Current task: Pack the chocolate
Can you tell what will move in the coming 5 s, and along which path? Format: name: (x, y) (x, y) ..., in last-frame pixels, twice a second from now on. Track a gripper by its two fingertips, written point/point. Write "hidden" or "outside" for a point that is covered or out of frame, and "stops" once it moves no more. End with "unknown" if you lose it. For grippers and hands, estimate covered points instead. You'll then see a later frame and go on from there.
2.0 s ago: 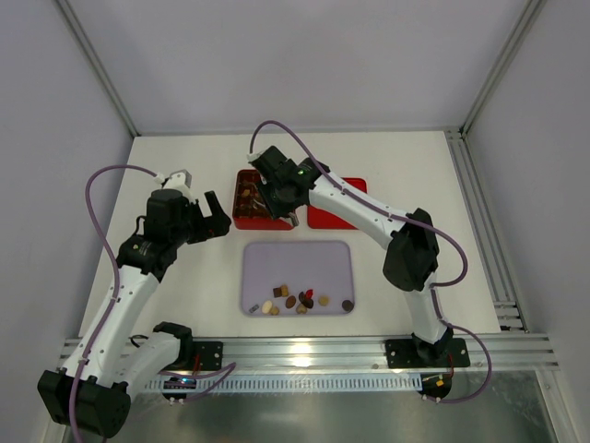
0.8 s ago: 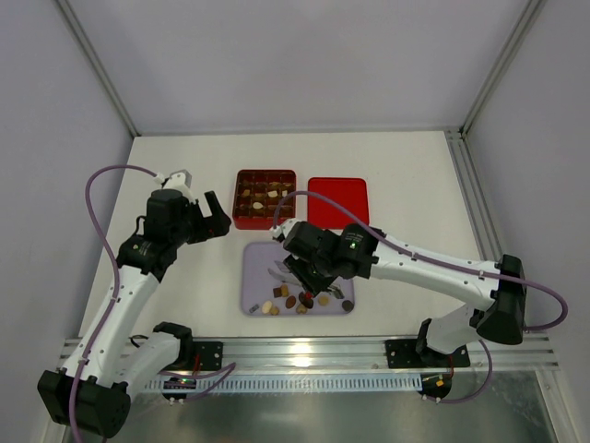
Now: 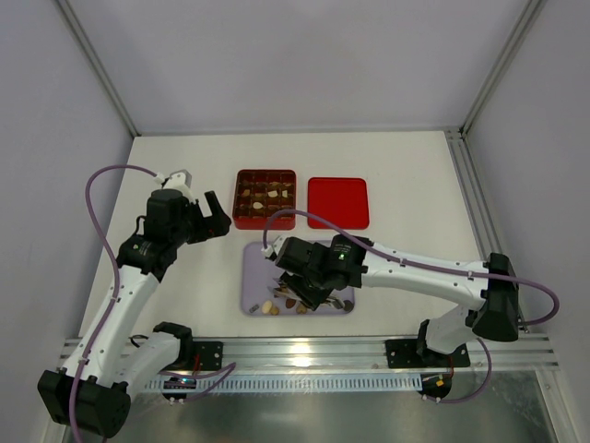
metal tongs: (309, 295) (305, 297) (305, 293) (304, 288) (303, 281) (301, 259) (297, 226) (292, 210) (291, 208) (295, 209) (312, 233)
square brown chocolate: (277, 292) (277, 290) (277, 285) (277, 280) (276, 273) (273, 249) (274, 218) (273, 202) stops
robot's right gripper: (308, 302)/(315, 292) (306, 304)/(313, 294) (305, 302)/(311, 294) (306, 295)/(311, 289) (306, 286)/(311, 280) (303, 266)/(309, 261) (295, 227)/(301, 223) (290, 213)/(296, 210) (289, 213)/(297, 210) (290, 213)/(298, 209) (310, 234)/(319, 229)

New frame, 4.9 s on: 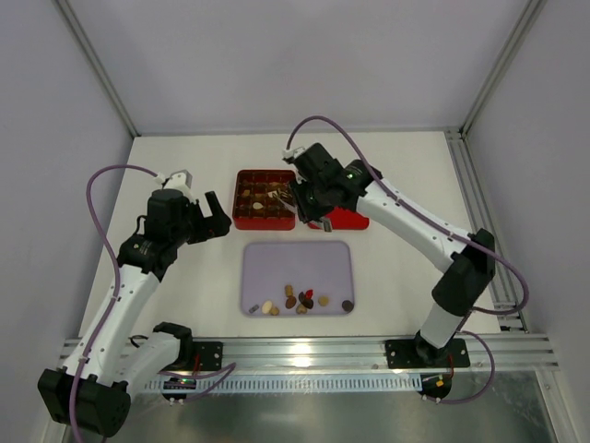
metal tongs: (303, 212) (332, 283) (345, 302) (346, 303) (343, 306) (338, 296) (333, 280) (327, 264) (315, 227) (306, 204) (306, 205)
round dark chocolate: (308, 303) (308, 303) (308, 303) (308, 303) (308, 303) (305, 290) (301, 272) (296, 254) (291, 216) (287, 193) (287, 195)
robot's right gripper: (301, 218)/(310, 214) (331, 286)/(339, 279) (345, 309)/(352, 302) (344, 311)/(353, 303) (341, 316)/(349, 307) (339, 314)/(347, 305) (339, 311)/(345, 305) (336, 291)/(342, 286) (312, 224)/(318, 221) (302, 208)/(308, 206) (304, 212)/(311, 209)

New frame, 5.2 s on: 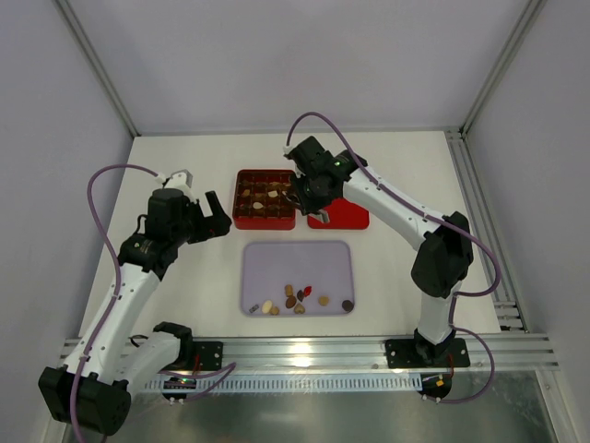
metal tongs: (307, 207) (307, 208) (307, 209) (309, 203) (349, 186) (402, 178) (406, 195) (403, 202) stops
robot's left gripper: (198, 227)/(229, 220) (198, 227)/(229, 220) (198, 227)/(229, 220) (198, 227)/(229, 220) (199, 227)/(230, 220) (204, 227)/(235, 221) (205, 226)/(236, 220) (205, 226)/(235, 220) (205, 226)/(235, 220) (205, 226)/(235, 220) (211, 228)/(240, 221)
robot's right gripper: (304, 213)/(311, 210) (304, 215)/(312, 211) (303, 215)/(312, 211) (303, 215)/(312, 211) (332, 187)/(342, 185) (407, 183)/(420, 187) (401, 200)/(415, 205) (395, 209)/(412, 215) (392, 212)/(415, 220) (397, 209)/(422, 219) (370, 194)/(383, 196)

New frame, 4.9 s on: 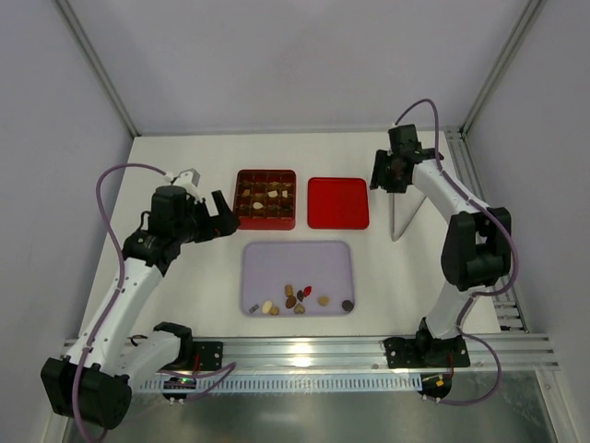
red box lid: (337, 203) (337, 203) (337, 203) (343, 200) (344, 195) (348, 185) (346, 185) (341, 190) (314, 183) (306, 191) (303, 204)
robot's left gripper: (209, 227)/(239, 221) (215, 224)/(244, 217) (227, 220)/(255, 213) (273, 198)/(299, 194) (299, 188)/(323, 184) (305, 192)/(328, 187) (320, 185)/(336, 178) (326, 187)/(328, 186) (305, 181)/(307, 180) (291, 201)/(292, 200) (288, 205)/(290, 203)
robot's right gripper: (374, 188)/(388, 191) (365, 205)/(377, 207) (366, 203)/(369, 203) (372, 202)/(372, 202) (376, 193)/(376, 193) (384, 187)/(384, 187) (375, 185)/(375, 185) (361, 187)/(364, 189) (321, 214)/(341, 210) (310, 245)/(331, 229) (298, 235)/(312, 220)

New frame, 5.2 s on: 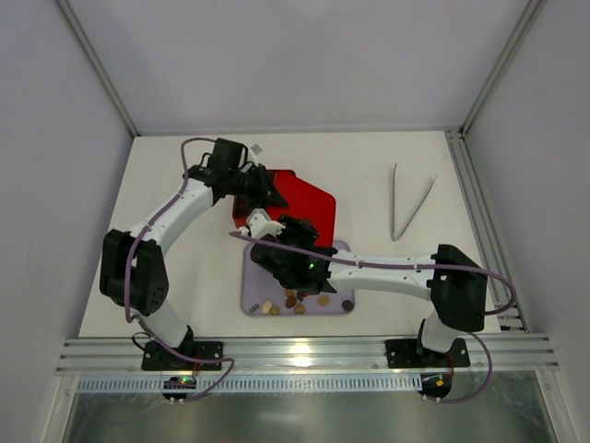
red box lid: (301, 209) (299, 209) (299, 207) (297, 193) (277, 164) (256, 181) (258, 179) (260, 185) (262, 185) (264, 189) (265, 189)
robot's left gripper: (286, 207)/(288, 205) (282, 205)/(284, 204) (267, 207)/(286, 192) (225, 167)/(245, 148) (206, 162)/(227, 144) (211, 175)/(232, 159) (217, 184)/(238, 169) (224, 192)/(244, 178) (229, 196)/(249, 183) (229, 198)/(249, 186) (230, 201)/(251, 188)
robot's right gripper: (296, 230)/(306, 219) (298, 222)/(300, 220) (300, 218)/(301, 216) (301, 213)/(302, 211) (275, 155)/(277, 155) (259, 185)/(260, 186) (265, 177)/(265, 178) (267, 184)/(268, 185) (270, 184)/(271, 185) (273, 189)/(273, 190) (275, 190)/(275, 191)

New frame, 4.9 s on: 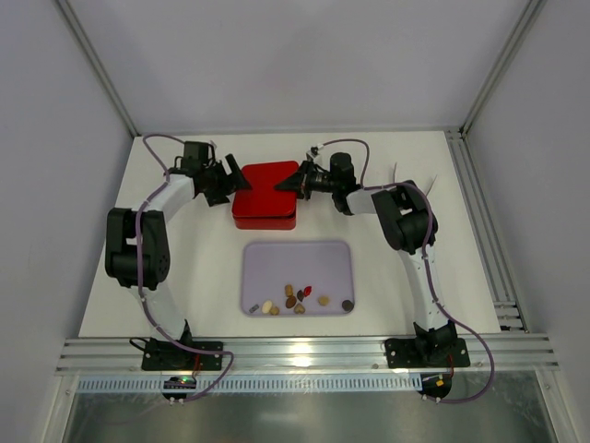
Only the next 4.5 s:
red chocolate box: (265, 199) (265, 199) (265, 199) (265, 199) (265, 199) (269, 199) (274, 200) (279, 202) stops
red box lid: (265, 189) (265, 189) (264, 191) (268, 191) (275, 190) (278, 190) (283, 191) (289, 193) (295, 194) (300, 194)
robot's right gripper: (275, 190)/(275, 191) (275, 190)/(275, 191) (273, 192)/(274, 194) (276, 189)/(279, 194) (283, 186)/(287, 194) (285, 187)/(293, 194) (289, 187)/(297, 196) (297, 188)/(304, 198) (304, 187)/(310, 198) (312, 188)/(318, 198)

